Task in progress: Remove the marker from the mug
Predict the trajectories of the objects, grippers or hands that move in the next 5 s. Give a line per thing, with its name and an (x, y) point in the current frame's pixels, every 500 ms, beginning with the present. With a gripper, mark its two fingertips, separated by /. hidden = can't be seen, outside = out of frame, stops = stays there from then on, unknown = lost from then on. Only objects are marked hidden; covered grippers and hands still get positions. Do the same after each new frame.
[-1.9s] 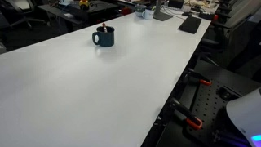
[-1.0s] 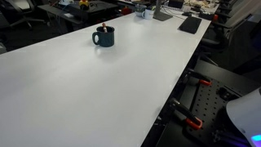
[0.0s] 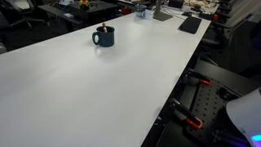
gripper: outside outside outside outside outside outside outside outside outside/(66, 2) (96, 5)/(74, 8) (95, 3)/(72, 7)

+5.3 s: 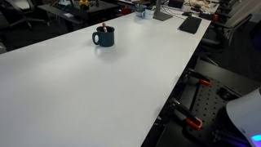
gripper: (97, 6)/(75, 9) (100, 9)/(81, 12) (99, 9)/(80, 12) (106, 13)/(90, 16) (109, 13)/(94, 16) (110, 17)/(95, 20) (111, 21)/(97, 25) (112, 22)/(97, 26) (112, 24)/(98, 27) (112, 24)/(99, 27) (109, 27)/(103, 28)

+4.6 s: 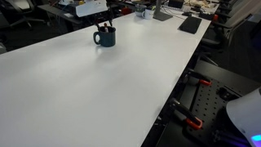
red and white marker: (108, 33) (109, 33) (111, 33) (112, 33) (112, 33) (112, 33) (112, 33) (113, 33) (115, 33) (117, 33) (116, 31)
dark green mug: (106, 37) (108, 36) (111, 35) (113, 35) (113, 35) (113, 35) (113, 35) (114, 34) (116, 34) stops
gripper: (111, 25)/(100, 28) (108, 27)/(103, 28) (106, 26)/(104, 27) (111, 22)/(102, 24) (120, 13)/(106, 18) (119, 18)/(106, 24) (119, 19)/(105, 26) (119, 20)/(106, 26) (117, 24)/(109, 27) (115, 26)/(112, 27) (115, 25)/(112, 26)

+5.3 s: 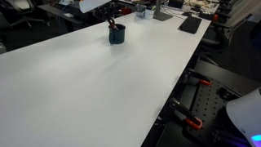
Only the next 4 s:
red and white marker: (116, 28) (112, 19) (108, 14) (100, 18) (89, 26) (91, 35) (95, 41) (96, 46) (97, 51)
gripper: (114, 23)/(111, 24) (109, 10)/(107, 11) (106, 1)/(104, 2) (94, 9)/(91, 10) (81, 16)/(78, 17) (87, 27)/(84, 28) (92, 31)/(89, 32) (95, 30)/(89, 32) (96, 30)/(89, 33)

